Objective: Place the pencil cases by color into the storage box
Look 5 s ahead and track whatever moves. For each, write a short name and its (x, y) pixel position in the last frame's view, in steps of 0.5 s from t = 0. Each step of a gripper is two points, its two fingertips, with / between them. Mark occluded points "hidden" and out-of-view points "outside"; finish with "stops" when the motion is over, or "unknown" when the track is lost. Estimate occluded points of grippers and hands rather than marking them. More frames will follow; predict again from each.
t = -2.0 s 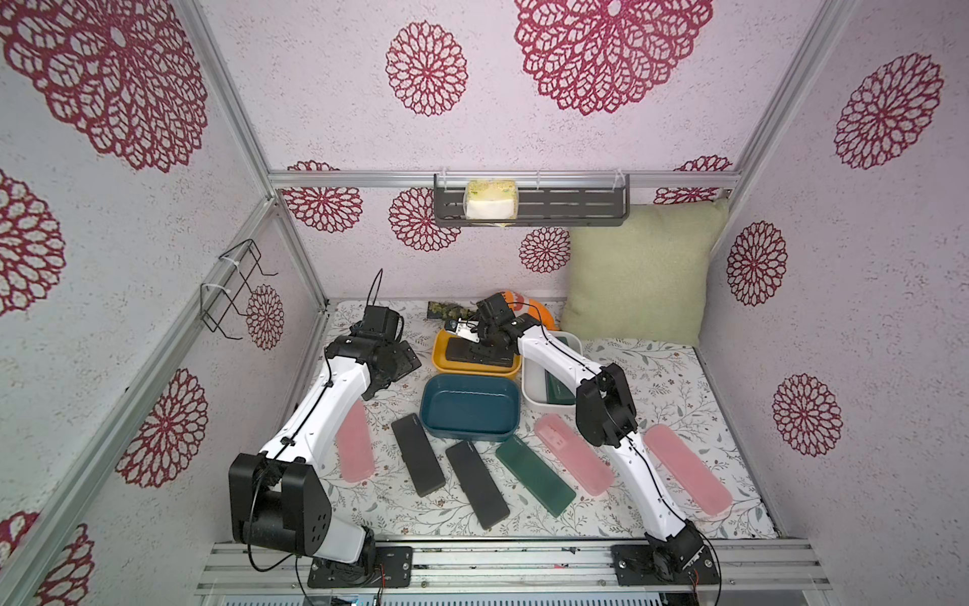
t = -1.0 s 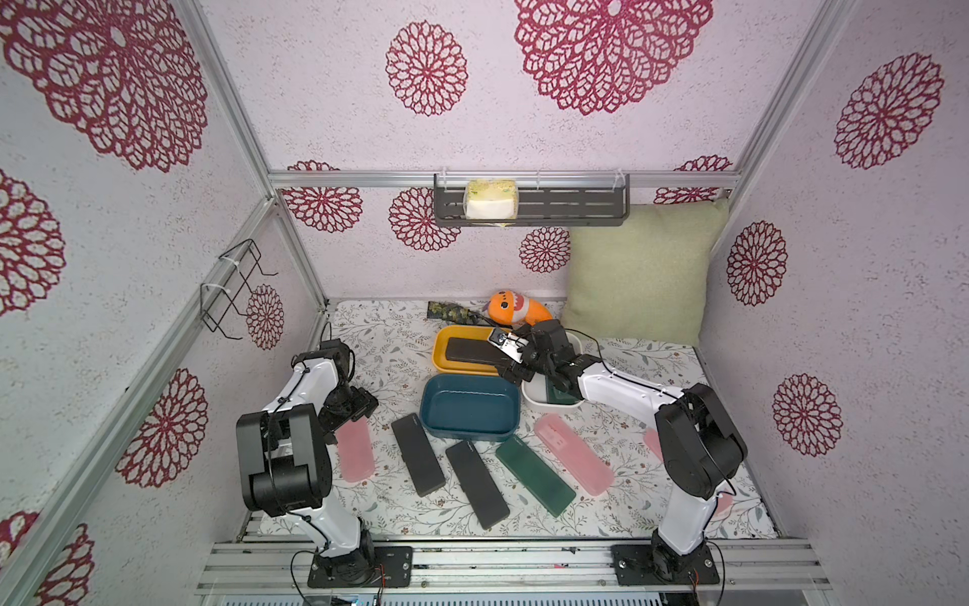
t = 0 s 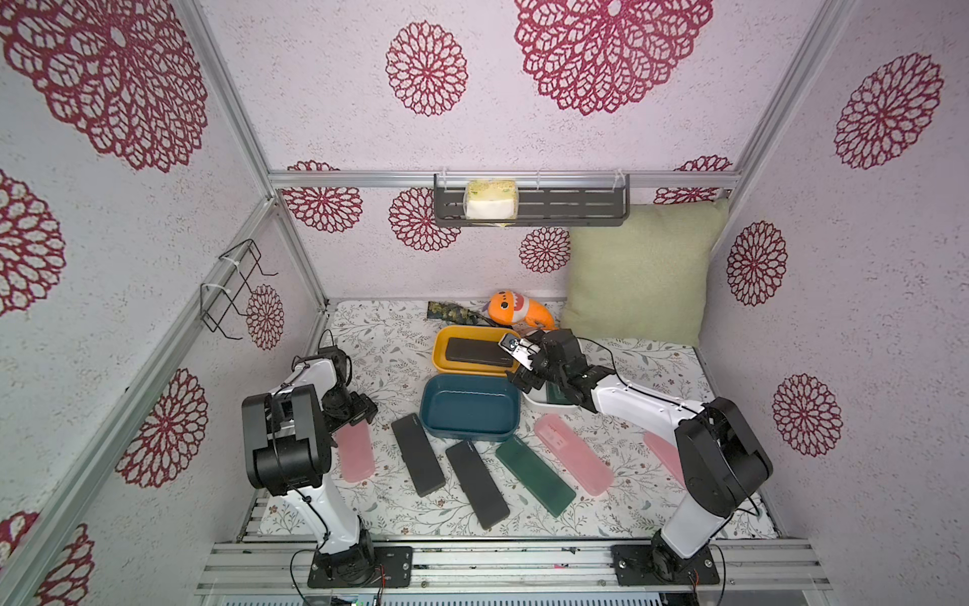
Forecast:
pink pencil case: (353, 441) (354, 438) (362, 432) (361, 424) (365, 393) (402, 360) (446, 350) (478, 374) (473, 388) (471, 398) (469, 401)
robot's left gripper: (338, 446)/(370, 423) (340, 445)/(373, 423) (348, 438)/(377, 419) (349, 434)/(376, 415) (344, 400)/(371, 379) (384, 352)/(416, 344) (440, 331)/(465, 349) (476, 357)/(487, 387) (472, 376)/(476, 406) (474, 383)/(474, 412) (471, 391)/(470, 419)
robot's right gripper: (508, 371)/(527, 339) (508, 371)/(528, 339) (509, 369)/(529, 337) (509, 366)/(530, 335) (510, 362)/(533, 332) (529, 351)/(558, 326) (555, 348)/(589, 326) (572, 348)/(608, 329) (580, 349)/(617, 331) stops

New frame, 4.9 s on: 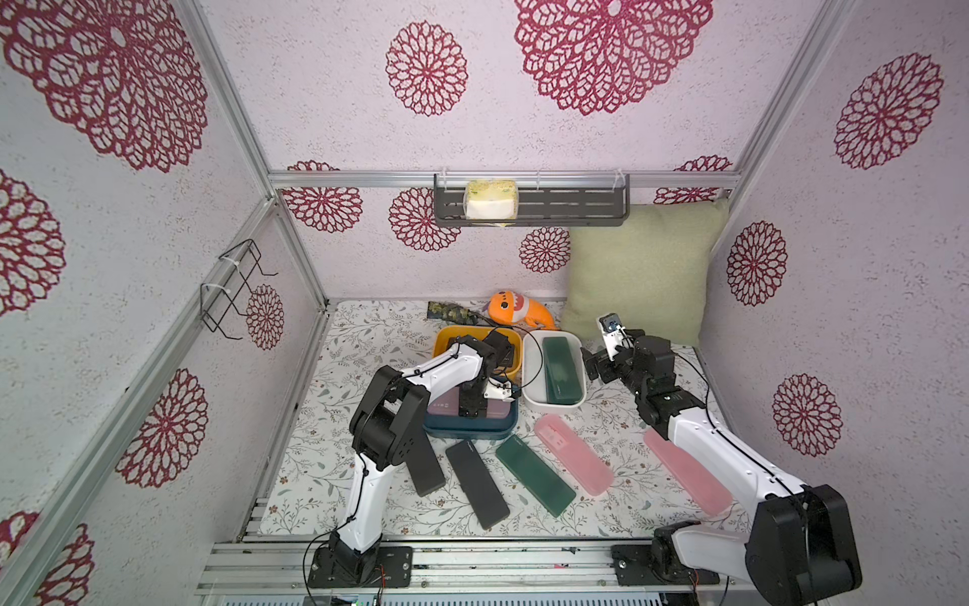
robot's left gripper: (471, 389)/(471, 418) (472, 389)/(471, 418) (471, 385)/(470, 418) (477, 381)/(476, 415) (483, 371)/(482, 407) (470, 340)/(486, 378) (413, 316)/(452, 330) (433, 318)/(470, 326) stops
robot's right gripper: (583, 349)/(620, 332) (584, 349)/(621, 332) (584, 349)/(621, 332) (583, 349)/(619, 332) (585, 355)/(620, 336) (597, 363)/(630, 339) (631, 410)/(661, 384) (653, 442)/(682, 419) (662, 463)/(690, 439) (661, 466)/(688, 443) (663, 462)/(682, 445)

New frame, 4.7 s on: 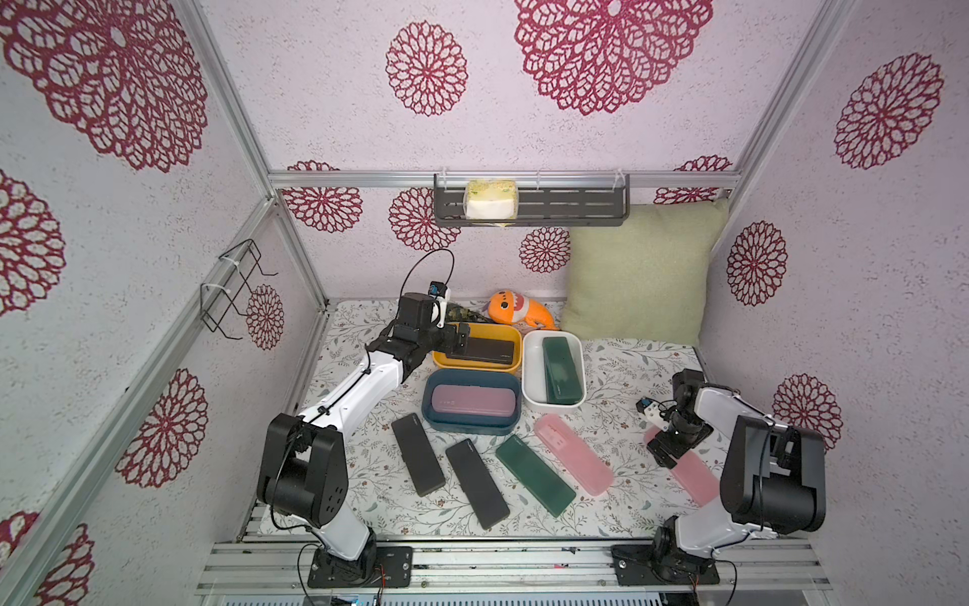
pink pencil case: (681, 467) (671, 451) (660, 435) (653, 412) (631, 367) (640, 370) stops
robot's right gripper: (661, 465)/(688, 442) (662, 461)/(681, 444) (637, 433)/(657, 415) (631, 407)/(651, 389) (591, 364)/(602, 347) (606, 375)/(625, 350) (634, 383)/(662, 360) (638, 384)/(666, 366) stops

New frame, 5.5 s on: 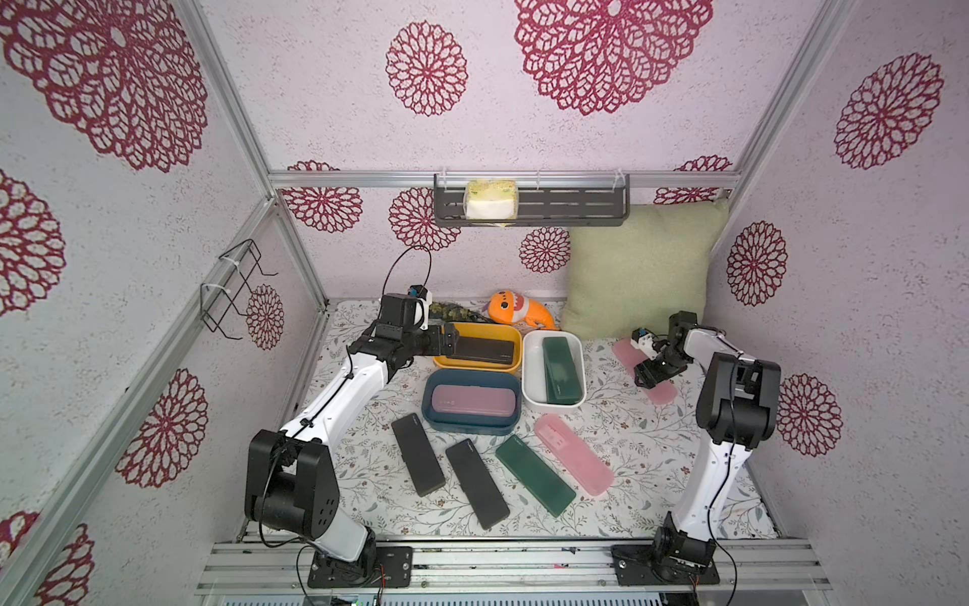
pink pencil case: (645, 371) (644, 371) (644, 378) (646, 375) (628, 354) (572, 329) (523, 346) (482, 367) (476, 392) (474, 398) (474, 401)
robot's left gripper: (423, 335)/(458, 335) (423, 335)/(458, 335) (423, 331)/(458, 331) (422, 328)/(456, 328) (412, 325)/(447, 322) (388, 333)/(422, 323) (360, 349)/(392, 331) (347, 356)/(377, 334) stops
robot's right gripper: (639, 385)/(659, 374) (638, 385)/(658, 374) (637, 392)/(658, 381) (643, 385)/(665, 373) (623, 373)/(644, 357) (569, 347)/(586, 326) (513, 357)/(523, 333) (487, 381)/(493, 353) (484, 408)/(488, 381) (482, 413)/(485, 386) (482, 420)/(485, 393)

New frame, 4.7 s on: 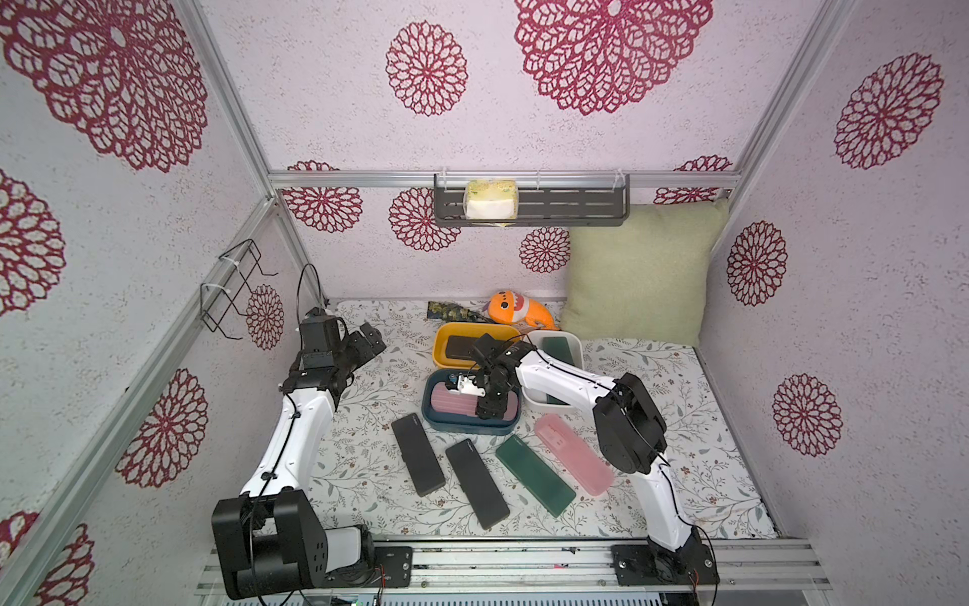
robot's left gripper: (348, 355)/(378, 333) (349, 355)/(379, 333) (350, 355)/(380, 333) (351, 354)/(381, 333) (359, 352)/(390, 332) (368, 378)/(402, 357) (377, 427)/(411, 402) (389, 449)/(424, 425) (397, 462)/(433, 442) (404, 468)/(439, 448) (402, 473)/(436, 453)
robot's right gripper: (482, 417)/(485, 390) (482, 420)/(485, 394) (480, 420)/(484, 390) (475, 413)/(479, 378) (478, 412)/(483, 376) (490, 395)/(507, 361) (502, 374)/(525, 345) stops

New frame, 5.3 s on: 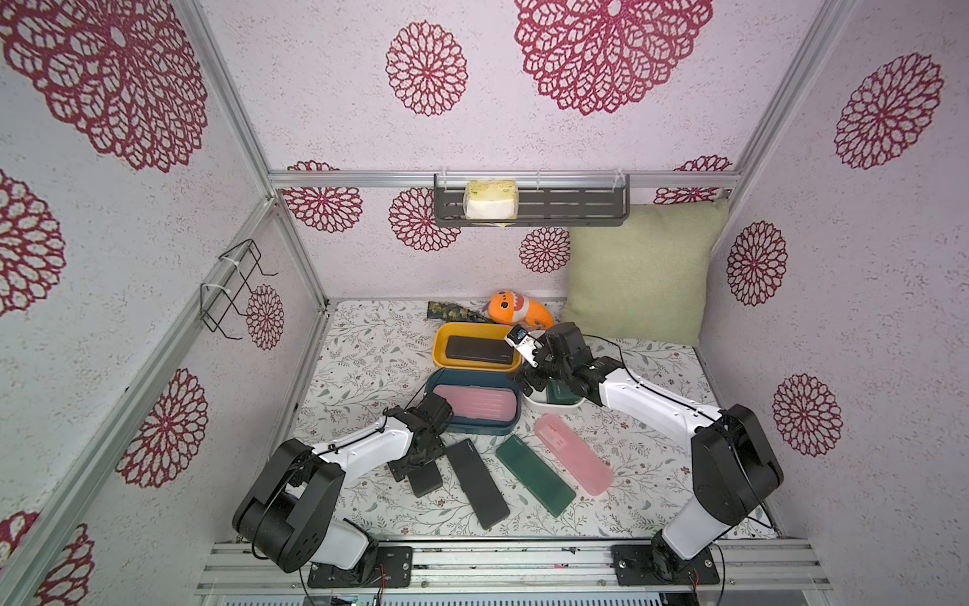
black pencil case: (416, 456) (406, 448) (391, 432) (421, 342) (454, 315) (473, 328) (475, 344) (476, 350) stops
robot's left gripper: (404, 471)/(432, 454) (393, 479)/(418, 461) (377, 443)/(405, 424) (399, 328)/(430, 331) (438, 304)/(456, 326) (462, 318)/(470, 342) (465, 330)/(468, 354) (468, 339)/(469, 362) (475, 344)/(474, 368) stops
robot's right gripper: (508, 375)/(531, 347) (508, 376)/(531, 347) (508, 375)/(531, 347) (524, 365)/(549, 338) (543, 363)/(571, 339) (549, 361)/(578, 338) stops

